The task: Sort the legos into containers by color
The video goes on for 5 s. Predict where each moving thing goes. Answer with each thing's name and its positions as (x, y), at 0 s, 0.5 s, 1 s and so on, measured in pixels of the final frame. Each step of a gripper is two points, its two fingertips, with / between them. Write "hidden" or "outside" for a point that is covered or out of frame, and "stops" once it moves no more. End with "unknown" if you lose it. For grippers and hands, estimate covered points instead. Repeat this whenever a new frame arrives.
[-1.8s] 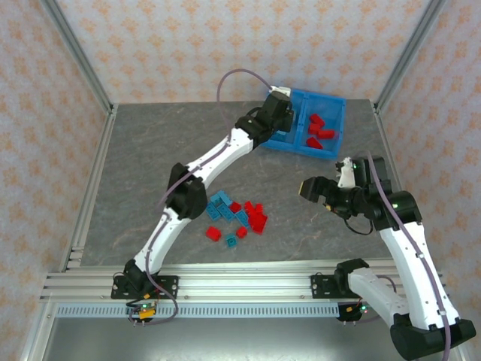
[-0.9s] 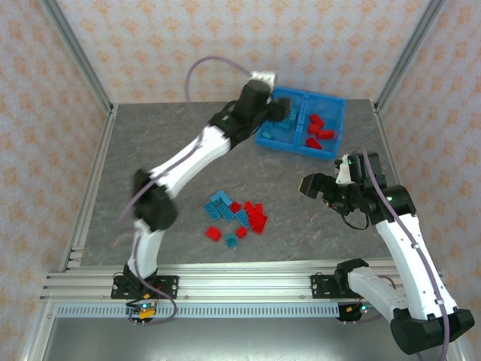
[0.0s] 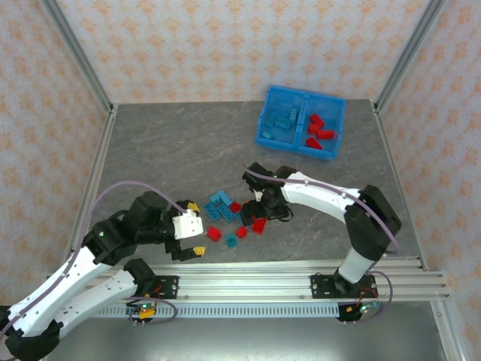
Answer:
red rectangular lego brick: (255, 220) (255, 220) hidden hidden hidden (307, 139) stops
long red lego brick: (260, 223) (260, 223) (260, 223) (260, 223) (260, 223) (260, 223) (260, 223) (260, 223) (263, 224) (268, 229) (284, 198)
robot's left gripper: (200, 213)/(204, 246) (200, 220)/(203, 253) (206, 215)/(211, 247) (205, 185)/(224, 209) (182, 183)/(207, 199) (189, 189)/(213, 207) (209, 209)/(215, 241) (215, 215)/(216, 248) (217, 218)/(218, 250) (217, 218)/(218, 250) (240, 216)/(242, 249)
robot's right gripper: (249, 223)/(272, 217) (250, 222)/(264, 218) (250, 210)/(262, 207) (307, 144)/(318, 148) (318, 122)/(329, 130) (313, 129)/(329, 137) (280, 187)/(297, 192) (263, 220)/(285, 225) (254, 220)/(274, 223) (265, 222)/(274, 223) (285, 185)/(291, 186)

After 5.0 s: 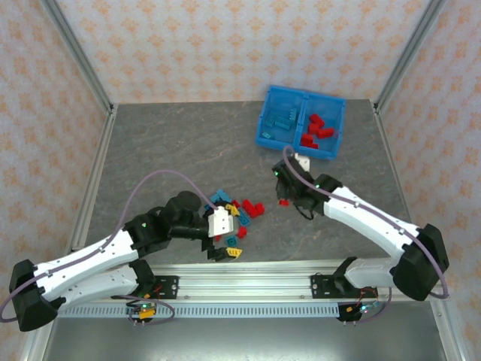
long red lego brick: (284, 198) hidden hidden (329, 139) stops
long blue lego brick: (212, 211) (212, 211) (212, 211) (212, 211) (212, 211) (212, 211) (213, 212) (207, 214) (228, 164) hidden hidden
small blue square lego: (215, 199) hidden hidden hidden hidden hidden hidden (209, 165) hidden hidden (209, 165)
robot's left gripper: (239, 217)/(241, 249) (223, 175)/(249, 193) (201, 183)/(230, 191) (197, 191)/(226, 190) (196, 203)/(213, 198) (201, 206)/(213, 202) (203, 209)/(215, 204) (202, 212)/(210, 210) (223, 158)/(231, 156) (265, 126)/(272, 125) (270, 112)/(285, 111)
robot's right gripper: (284, 186)/(290, 187) (320, 116)/(326, 118) (313, 100)/(325, 104) (311, 125)/(327, 129) (276, 173)/(294, 176) (266, 194)/(284, 198) (265, 195)/(283, 199) (265, 195)/(283, 199) (276, 183)/(295, 188) (304, 183)/(324, 191) (312, 190)/(332, 199)

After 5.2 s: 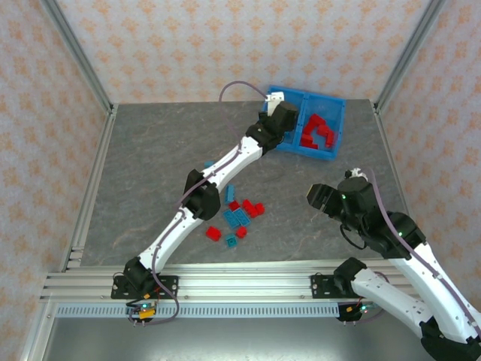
small blue square lego: (209, 165) (209, 165) (209, 165) (209, 165) (211, 163) hidden hidden hidden (286, 138) stops
robot's left gripper: (267, 113)/(286, 112) (226, 101)/(249, 97) (197, 152)/(217, 149) (205, 168)/(216, 167) (212, 159)/(219, 158) (268, 129)/(276, 129) (277, 127)/(287, 128) (273, 123)/(287, 124) (207, 128)/(227, 140) (200, 215)/(207, 247) (205, 225)/(210, 256)
robot's right gripper: (313, 191)/(334, 200) (297, 192)/(317, 200) (269, 201)/(290, 205) (270, 200)/(291, 205) (269, 200)/(290, 204) (280, 195)/(300, 200) (288, 198)/(308, 203) (289, 197)/(309, 203) (261, 198)/(282, 201) (226, 193)/(246, 193) (225, 196)/(236, 196)

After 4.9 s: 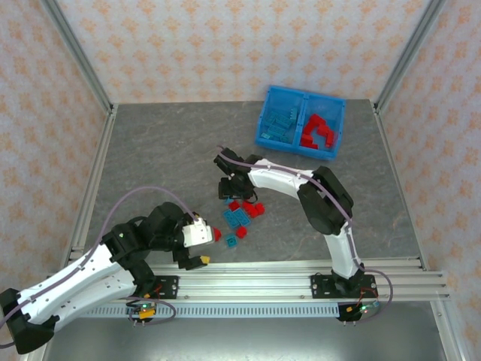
narrow blue lego brick: (229, 193) hidden hidden hidden hidden hidden hidden (286, 130) (286, 130) (286, 130) hidden
robot's left gripper: (204, 226)/(208, 257) (203, 219)/(209, 250) (200, 212)/(210, 242) (196, 211)/(207, 241) (198, 212)/(207, 241) (190, 198)/(209, 221) (189, 215)/(215, 221) (202, 232)/(220, 237) (210, 226)/(221, 228) (261, 160)/(273, 162) (316, 127)/(326, 131)
robot's right gripper: (225, 196)/(238, 195) (230, 187)/(236, 187) (266, 122)/(273, 122) (286, 117)/(292, 117) (282, 113)/(292, 113) (283, 127)/(299, 127) (286, 212)/(309, 211) (280, 219)/(303, 219) (277, 221)/(298, 223) (303, 198)/(327, 207) (322, 187)/(345, 202)

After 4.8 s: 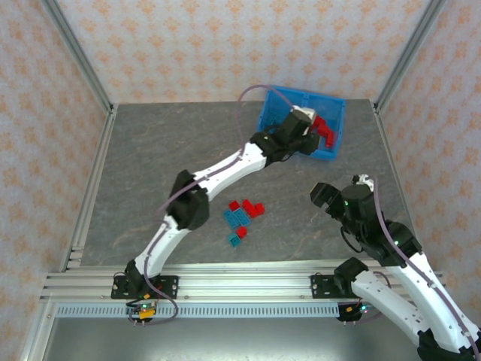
robot's left gripper: (303, 135)/(313, 138) (316, 123)/(326, 128) (310, 119)/(328, 128) (266, 117)/(292, 130) (215, 192)/(226, 225) (208, 215)/(209, 246) (206, 216)/(206, 246) (203, 213)/(207, 244) stops
robot's right gripper: (318, 188)/(342, 202) (322, 188)/(345, 202) (319, 187)/(342, 201) (297, 186)/(322, 194) (248, 204)/(267, 201) (243, 205)/(252, 202) (248, 207)/(253, 206) (263, 167)/(268, 167) (319, 127)/(323, 129) (320, 124)/(327, 127) (316, 128)/(326, 133)

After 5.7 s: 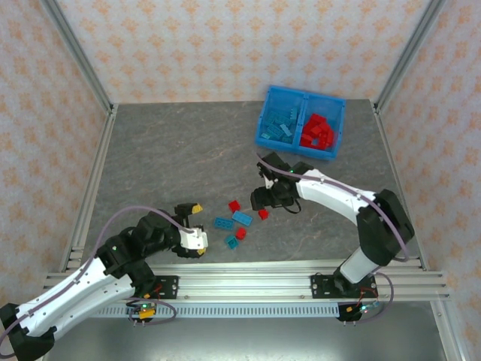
small red square lego: (263, 214) (263, 214) hidden hidden hidden hidden (316, 131) stops
robot's left gripper: (202, 210)/(206, 241) (197, 201)/(208, 230) (199, 202)/(207, 232) (200, 204)/(206, 234) (198, 204)/(205, 234) (199, 205)/(205, 234) (192, 199)/(205, 226) (203, 170)/(230, 176) (222, 200)/(246, 195) (227, 206)/(239, 201) (230, 206)/(238, 203)
robot's right gripper: (257, 205)/(276, 202) (259, 217)/(269, 214) (262, 199)/(268, 198) (306, 146)/(311, 147) (322, 126)/(327, 129) (319, 130)/(326, 133) (316, 141)/(326, 147) (291, 178)/(304, 182) (291, 181)/(308, 186) (293, 183)/(310, 188) (294, 183)/(312, 189)

